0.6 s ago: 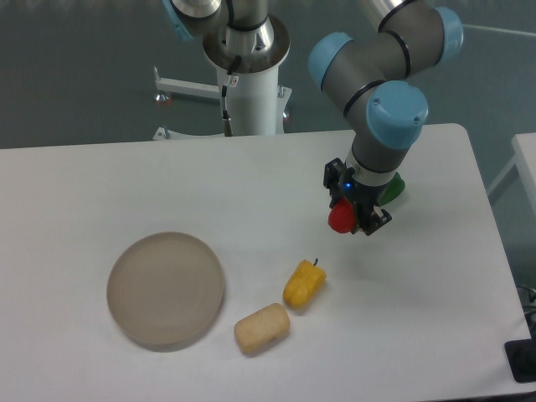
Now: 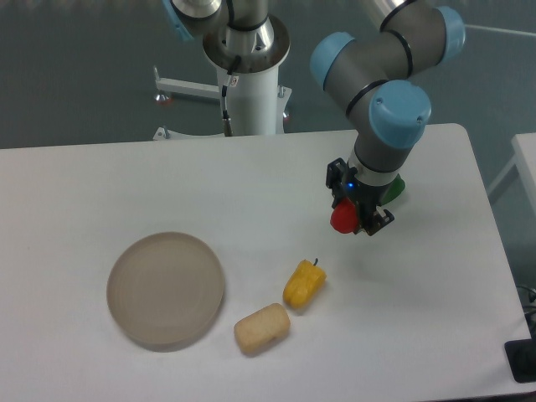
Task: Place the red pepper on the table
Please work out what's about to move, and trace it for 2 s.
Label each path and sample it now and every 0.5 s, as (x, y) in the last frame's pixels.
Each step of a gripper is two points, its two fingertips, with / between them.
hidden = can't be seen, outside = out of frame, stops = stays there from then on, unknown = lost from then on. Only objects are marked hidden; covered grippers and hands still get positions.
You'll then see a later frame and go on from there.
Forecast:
red pepper: (348, 218) (362, 245) (377, 272) (379, 271) (381, 270)
black gripper: (338, 209)/(359, 229) (353, 237)/(374, 257) (368, 264)/(389, 285) (367, 255)/(395, 281) (367, 245)/(402, 278)

